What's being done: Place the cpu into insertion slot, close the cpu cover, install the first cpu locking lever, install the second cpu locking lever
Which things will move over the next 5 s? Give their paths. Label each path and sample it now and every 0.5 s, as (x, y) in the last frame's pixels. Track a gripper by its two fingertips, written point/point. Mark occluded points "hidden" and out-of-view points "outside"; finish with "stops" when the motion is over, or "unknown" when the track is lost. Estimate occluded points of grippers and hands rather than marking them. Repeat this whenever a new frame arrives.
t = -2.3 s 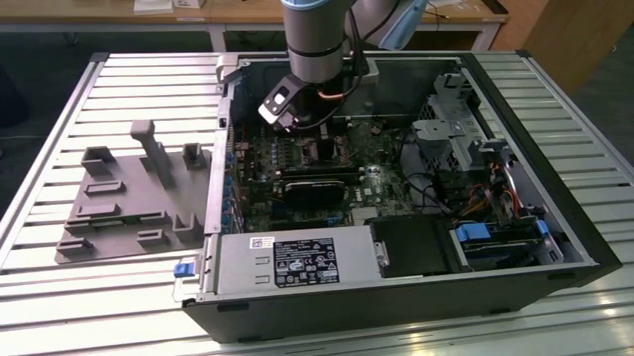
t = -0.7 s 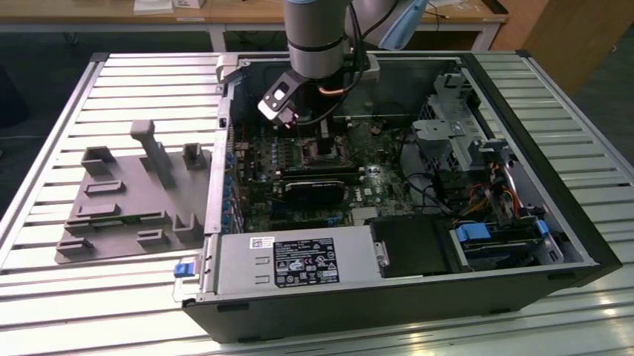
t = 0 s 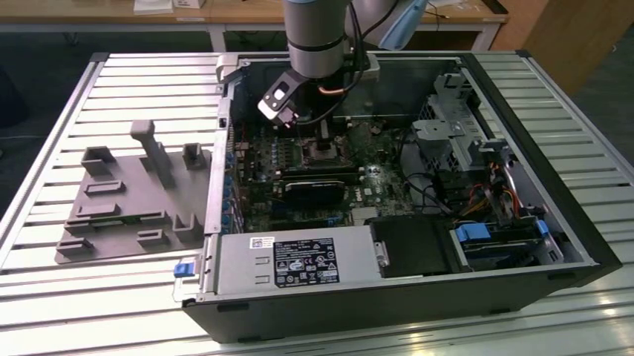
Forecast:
gripper: (324, 152)/(324, 151) (324, 151)/(324, 151) (324, 152)/(324, 151) (325, 150)/(325, 149) (325, 145)/(325, 145) (326, 140)/(326, 139) (326, 137)/(326, 137) stops

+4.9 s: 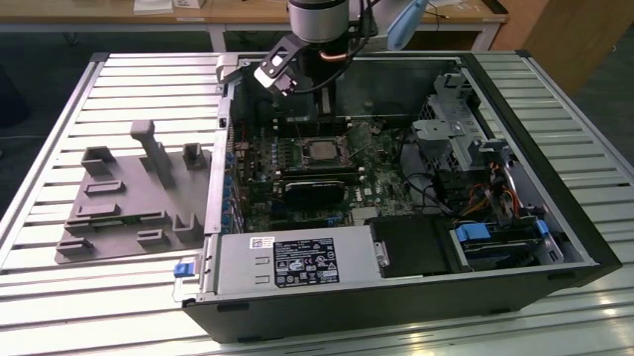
gripper: (327, 133)/(327, 133) (327, 132)/(327, 132) (334, 132)/(333, 131) (342, 131)/(342, 131) (350, 131)/(350, 131) (359, 130)/(359, 130) (369, 130)/(369, 130) (377, 130)/(377, 129) (381, 131)/(381, 130) (380, 134)/(380, 134) (379, 138)/(379, 137)

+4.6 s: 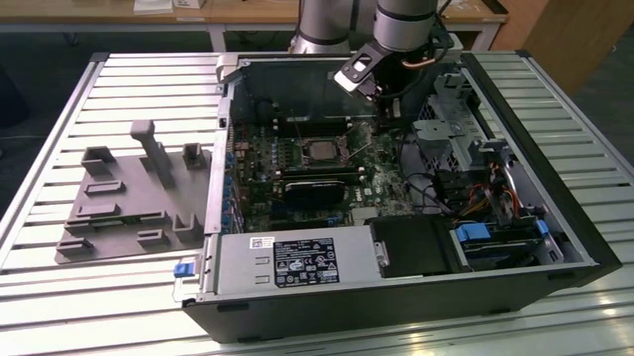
metal cpu socket cover: (357, 141) (356, 141) (356, 141) (356, 141) (356, 140) (355, 140) (352, 139) (347, 137) (342, 140) (336, 143) (331, 145)
gripper: (380, 135)/(380, 135) (378, 138)/(378, 138) (377, 141)/(377, 141) (376, 141)/(376, 141) (369, 142)/(369, 141) (369, 142)/(369, 141) (366, 142)/(366, 142) (360, 142)/(360, 142) (354, 142)/(354, 142) (349, 143)/(349, 142) (345, 143)/(345, 142)

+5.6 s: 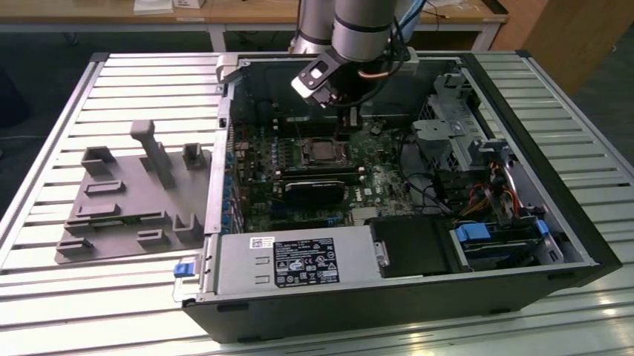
gripper: (341, 143)/(341, 143) (334, 144)/(334, 144) (329, 146)/(329, 146) (325, 148)/(325, 148) stops

